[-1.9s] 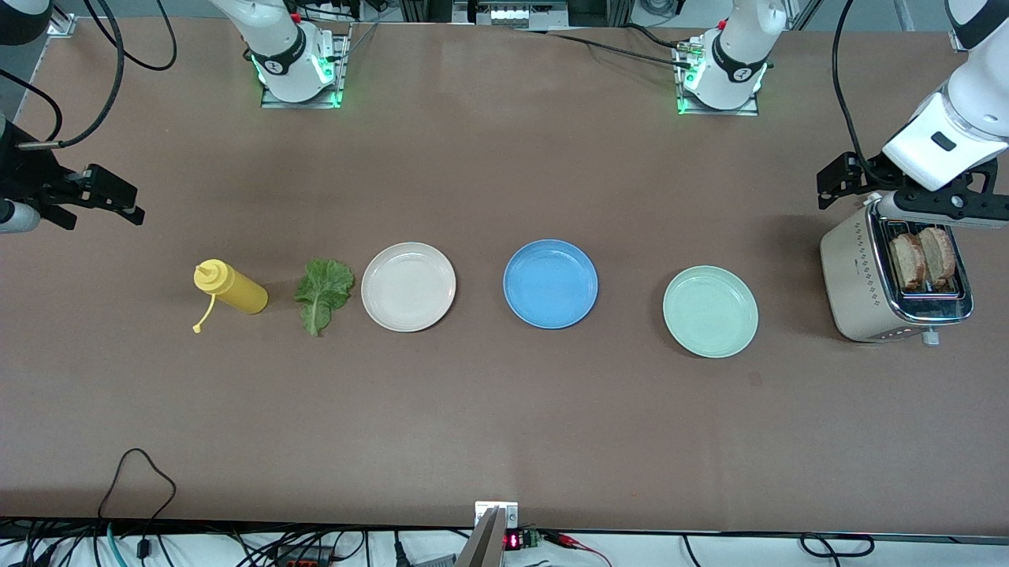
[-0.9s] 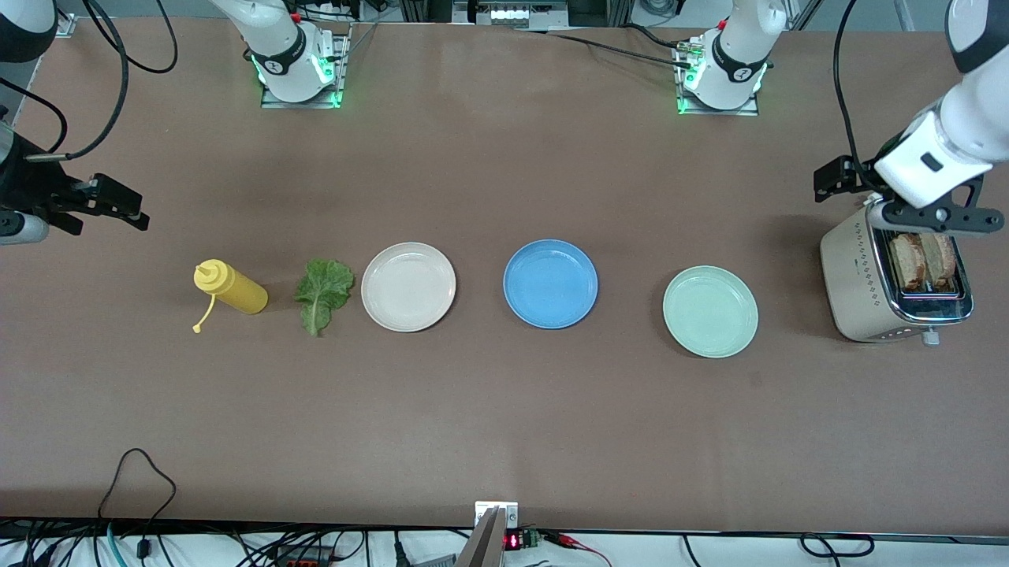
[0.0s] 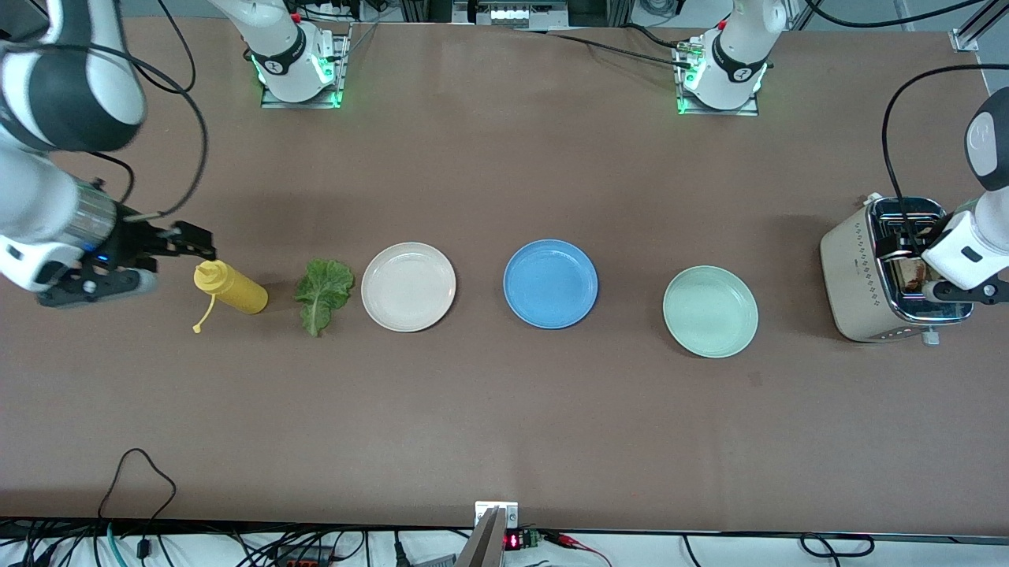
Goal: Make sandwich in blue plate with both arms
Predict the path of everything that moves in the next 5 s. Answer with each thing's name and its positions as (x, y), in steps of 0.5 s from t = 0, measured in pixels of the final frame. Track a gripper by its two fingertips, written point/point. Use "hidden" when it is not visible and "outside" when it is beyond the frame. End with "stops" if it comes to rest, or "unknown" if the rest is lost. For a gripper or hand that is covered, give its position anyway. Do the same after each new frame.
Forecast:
bread slice: (908, 261) (908, 261) (908, 261) (912, 259) (928, 250) (932, 230) (827, 214) (698, 216) (621, 252) (567, 274) (557, 277)
green lettuce leaf: (323, 293) (323, 293) (323, 293) (323, 293) (323, 293) (322, 291) (324, 289) (320, 286) (302, 280) (318, 276) hidden
robot's left gripper: (883, 256)/(944, 256) (881, 257)/(935, 258) (883, 256)/(920, 257) (901, 257)/(906, 258) (926, 248)/(931, 248) (956, 216)/(961, 217) (843, 202)/(847, 204) (716, 214)/(719, 216) (620, 250)/(622, 252) (580, 271)/(581, 273) (572, 273)/(574, 275)
robot's right gripper: (156, 267)/(211, 256) (231, 290)/(281, 281) (261, 303)/(306, 299) (282, 311)/(325, 309) (286, 315)/(327, 313) (293, 323)/(333, 322) (312, 325)/(327, 324) (312, 322)/(313, 321) (299, 311)/(300, 310) (328, 304)/(329, 302) (369, 296)/(370, 295)

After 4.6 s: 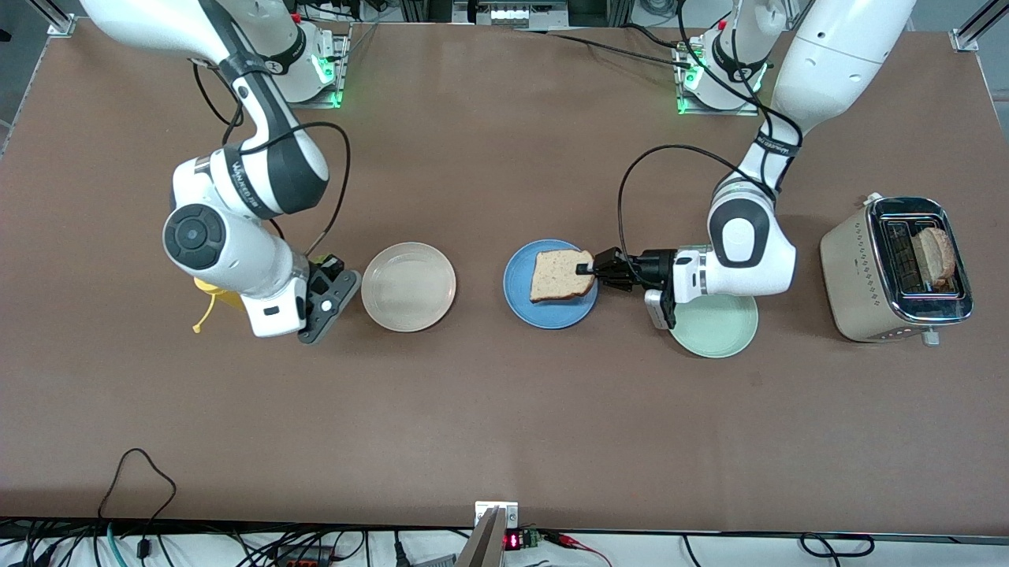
green lettuce leaf: (323, 276) hidden hidden hidden hidden hidden (557, 287) (562, 295) stops
robot's left gripper: (577, 271)/(578, 272) (571, 272)/(573, 274) (559, 268)/(561, 271) (561, 263)/(570, 279) (618, 260)/(634, 287) (676, 244)/(700, 272) (743, 232)/(787, 253) (796, 239)/(855, 257) (812, 235)/(878, 242) (808, 224)/(872, 230) (822, 210)/(885, 215)
robot's right gripper: (334, 303)/(335, 302) (378, 294)/(379, 292) (425, 283)/(426, 281) (464, 288)/(465, 287) (524, 291)/(524, 289) (563, 284)/(564, 282) (569, 288)/(573, 281) (532, 301)/(554, 266) (429, 306)/(466, 270) (294, 306)/(344, 275) (189, 277)/(235, 235)

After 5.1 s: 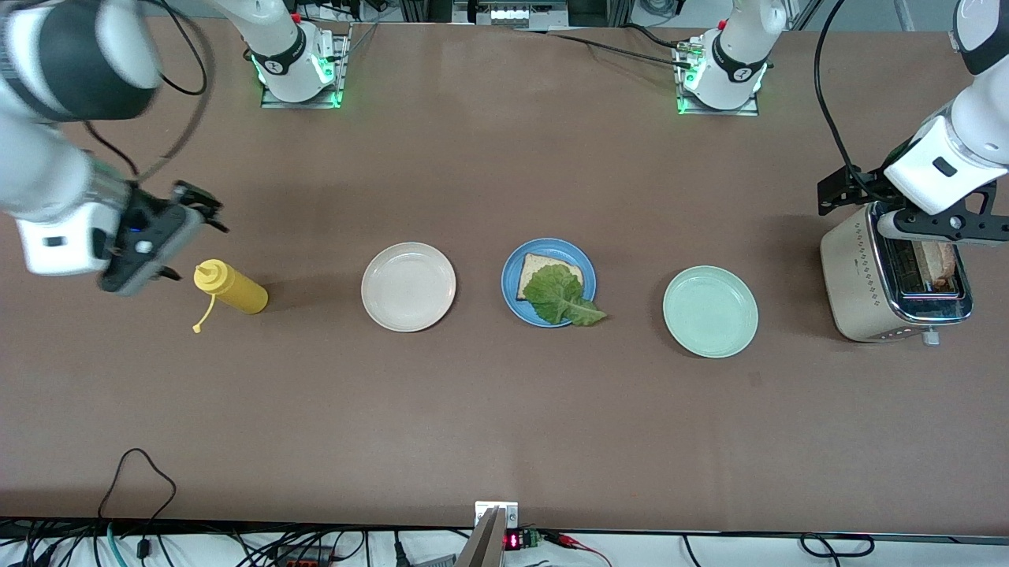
yellow mustard bottle: (232, 287) (232, 287) (232, 287) (232, 287) (234, 288) (240, 292) (254, 299) (314, 321) (375, 334) (413, 328) (442, 309)
robot's right gripper: (176, 274)/(219, 231) (127, 275)/(151, 225) (145, 299)/(160, 253) (201, 307)/(211, 265) (222, 309)/(232, 269) (245, 310)/(253, 273) (273, 313)/(275, 287) (331, 339)/(333, 316) (386, 355)/(389, 332) (408, 348)/(413, 327) (441, 327)/(443, 307)

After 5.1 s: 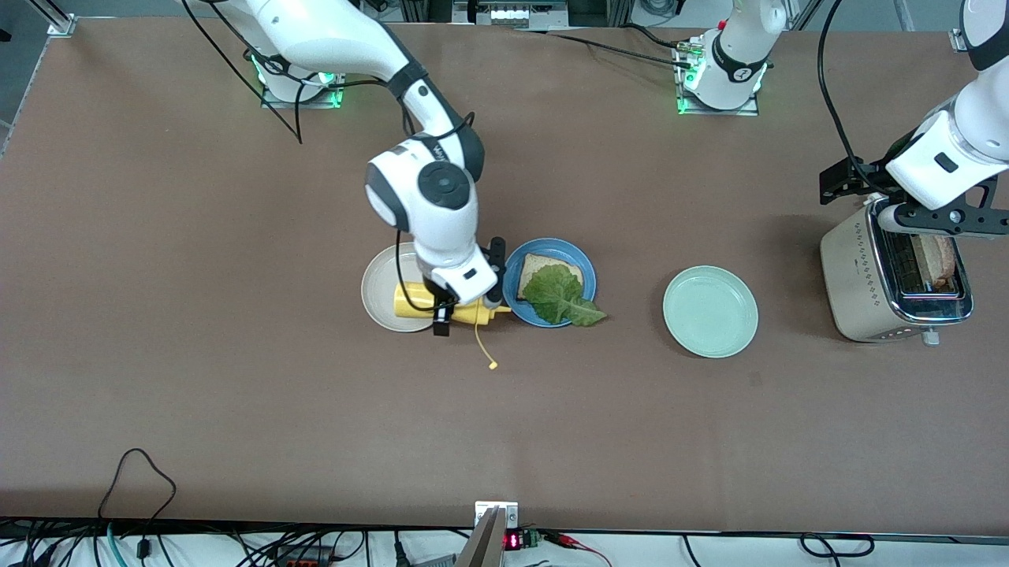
bread slice: (936, 258) (936, 258) (936, 258) (936, 258) (936, 258) (936, 258) (936, 258) (936, 258) (942, 257) (930, 253) (881, 246)
yellow mustard bottle: (446, 306) (456, 301) (467, 297) (437, 297) (374, 301) (310, 305) (281, 303) stops
robot's left gripper: (824, 198)/(886, 203) (824, 198)/(887, 203) (825, 198)/(888, 203) (827, 204)/(890, 208) (862, 233)/(924, 232) (925, 260)/(988, 261) (928, 255)/(977, 257) (927, 249)/(944, 250) (948, 248)/(956, 249) (978, 230)/(987, 231) (903, 229)/(910, 232)
robot's right gripper: (443, 325)/(445, 305) (469, 307)/(468, 289) (471, 311)/(471, 293) (408, 338)/(411, 317) (330, 344)/(333, 322) (297, 327)/(298, 307) (306, 314)/(307, 294) (305, 309)/(308, 290) (277, 322)/(282, 281) (215, 313)/(219, 269) (163, 306)/(178, 259)

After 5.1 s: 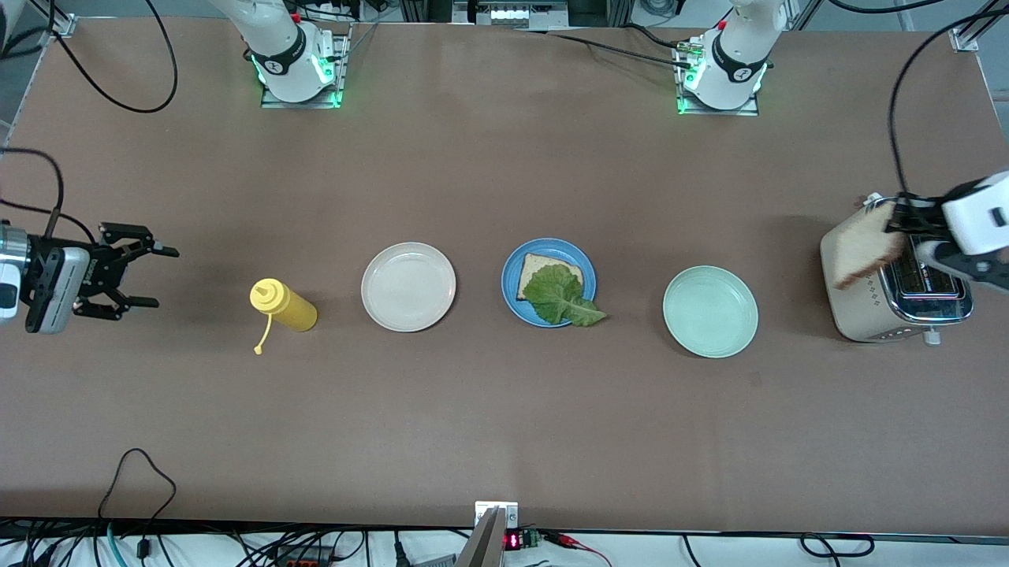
bread slice: (866, 244) (715, 218) (626, 246) (578, 270) (559, 277) stops
robot's left gripper: (884, 226)/(891, 229) (733, 207)/(739, 211) (649, 242)/(650, 244) (602, 263)/(603, 265) (581, 269)/(581, 271) (574, 268)/(575, 271) (590, 263)/(596, 285) (633, 249)/(646, 280) (698, 240)/(721, 270) (740, 216)/(778, 240) (750, 191)/(806, 204)
robot's right gripper: (157, 300)/(176, 254) (135, 266)/(188, 248) (105, 257)/(166, 246) (78, 218)/(139, 212) (91, 198)/(151, 192) (82, 200)/(146, 194) (72, 201)/(136, 197) stops

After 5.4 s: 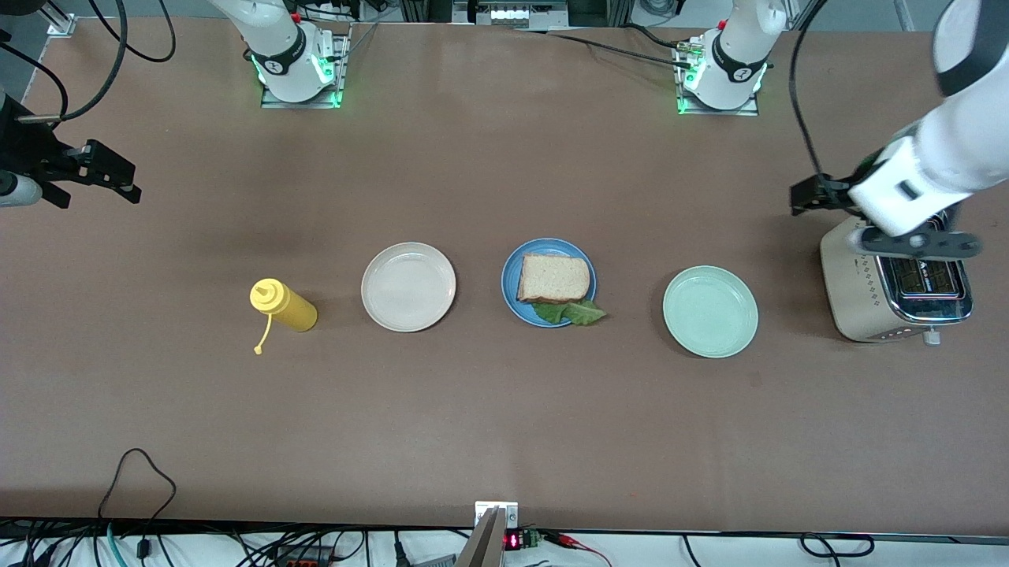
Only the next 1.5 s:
robot's left gripper: (796, 210)/(858, 214) (825, 182)/(889, 191) stops

